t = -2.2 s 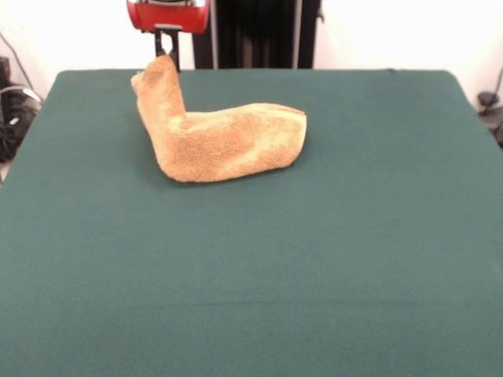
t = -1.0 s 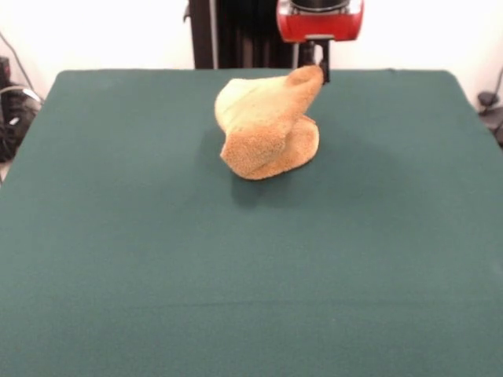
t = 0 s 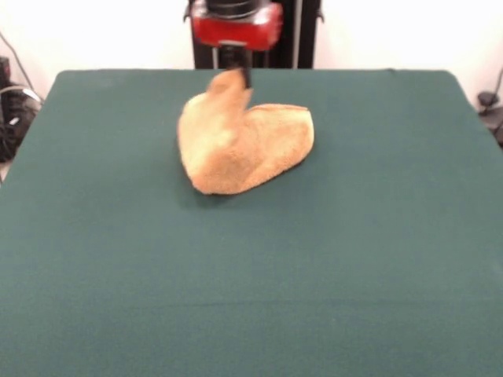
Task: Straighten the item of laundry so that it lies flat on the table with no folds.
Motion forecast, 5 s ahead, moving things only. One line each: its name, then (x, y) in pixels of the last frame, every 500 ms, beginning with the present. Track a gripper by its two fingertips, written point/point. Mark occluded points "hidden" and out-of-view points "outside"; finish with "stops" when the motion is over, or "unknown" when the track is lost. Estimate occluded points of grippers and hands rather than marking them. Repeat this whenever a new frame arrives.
orange towel: (235, 140) (196, 134) (175, 125) stops
robot gripper: (234, 88)/(248, 89) (142, 95)/(154, 98) (105, 97)/(116, 101) (102, 98)/(113, 102) (101, 99)/(112, 103) (100, 101)/(111, 104) stops

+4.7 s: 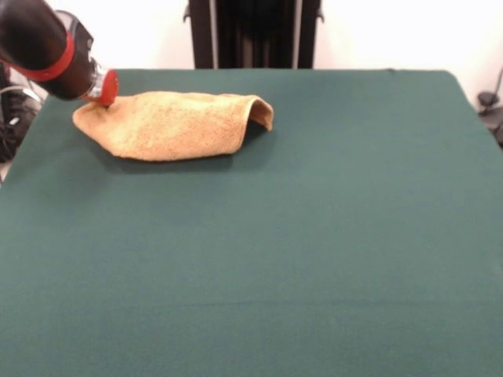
orange towel: (172, 125) (172, 124) (170, 123) (168, 122) (168, 120) (160, 112) (157, 103) (146, 88) (145, 80) (132, 75) (124, 89)
robot gripper: (98, 104)/(108, 108) (97, 103)/(108, 106) (95, 101)/(107, 104) (94, 97)/(106, 101) (97, 90)/(110, 92) (108, 60)/(120, 61) (107, 31)/(119, 31) (88, 0)/(100, 2) outside outside outside

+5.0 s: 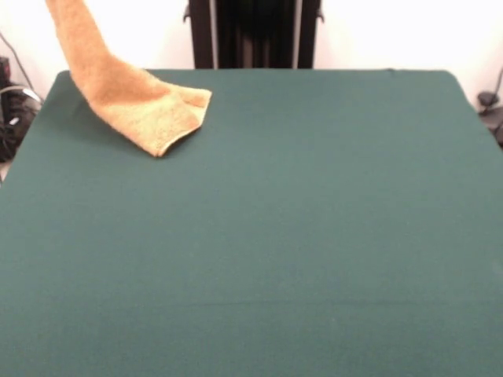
orange towel: (124, 89) (120, 102) (116, 108) (109, 109) (97, 117) (89, 134) (87, 150) (86, 163) (86, 167) (86, 171) (87, 175)
robot gripper: outside (67, 57)/(81, 58) (73, 75)/(87, 77) (71, 102)/(85, 105) (65, 134)/(78, 137) (64, 168)/(77, 171) (65, 193)/(79, 197) (66, 218)/(79, 222) (61, 225)/(73, 230) (48, 235)/(60, 240) (62, 240)/(74, 244)

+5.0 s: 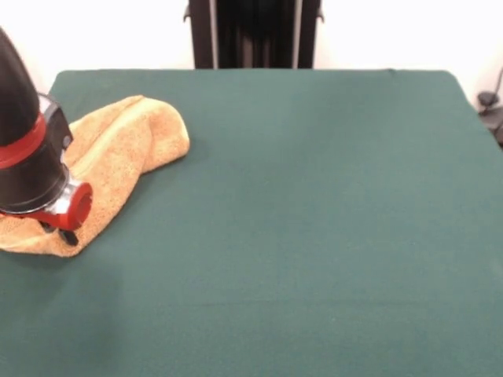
orange towel: (87, 175) (90, 177) (88, 163) (66, 169) (63, 172) (63, 174) (64, 178) (66, 184) (70, 191) (73, 193) (78, 193)
robot gripper: (62, 240)/(74, 244) (70, 238)/(82, 243) outside outside outside outside outside (27, 223)/(39, 228) (54, 237)/(65, 242) (68, 240)/(79, 245) (93, 237)/(104, 243)

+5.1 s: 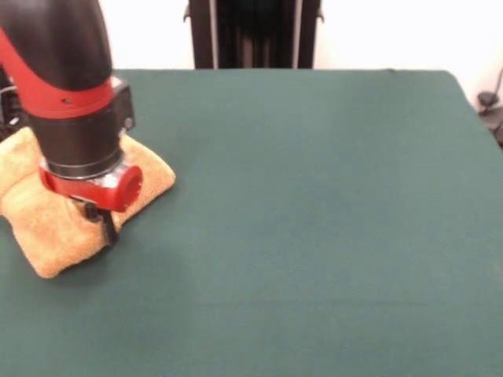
orange towel: (79, 193) (94, 200) (105, 203) (121, 201) (145, 202) (167, 203) (179, 208) (184, 210) (206, 215) (224, 220) (224, 223)
robot gripper: (101, 238)/(112, 243) (155, 243)/(166, 248) (177, 236)/(189, 240) (203, 214)/(215, 218) (228, 201)/(241, 204) (265, 199)/(278, 202) (282, 199)/(296, 202) (286, 199)/(299, 202) (310, 199)/(324, 202) (332, 212)/(345, 215) (333, 228)/(345, 232)

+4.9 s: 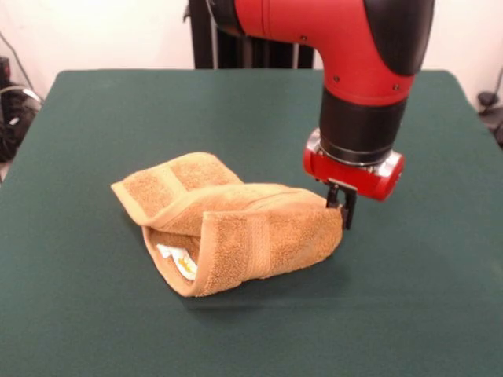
orange towel: (224, 222) (226, 226) (216, 235) (174, 234) (143, 229) (140, 228) (135, 227) (121, 219) (102, 205) (99, 204) (95, 208)
robot gripper: (333, 225)/(346, 229) (332, 240)/(344, 244) (313, 259)/(324, 264) (257, 273)/(266, 279) (214, 271)/(221, 278) (212, 272)/(220, 279) (205, 271)/(214, 278) (189, 263)/(198, 269) (167, 246)/(176, 252) (159, 235)/(168, 241) (131, 223)/(140, 229)

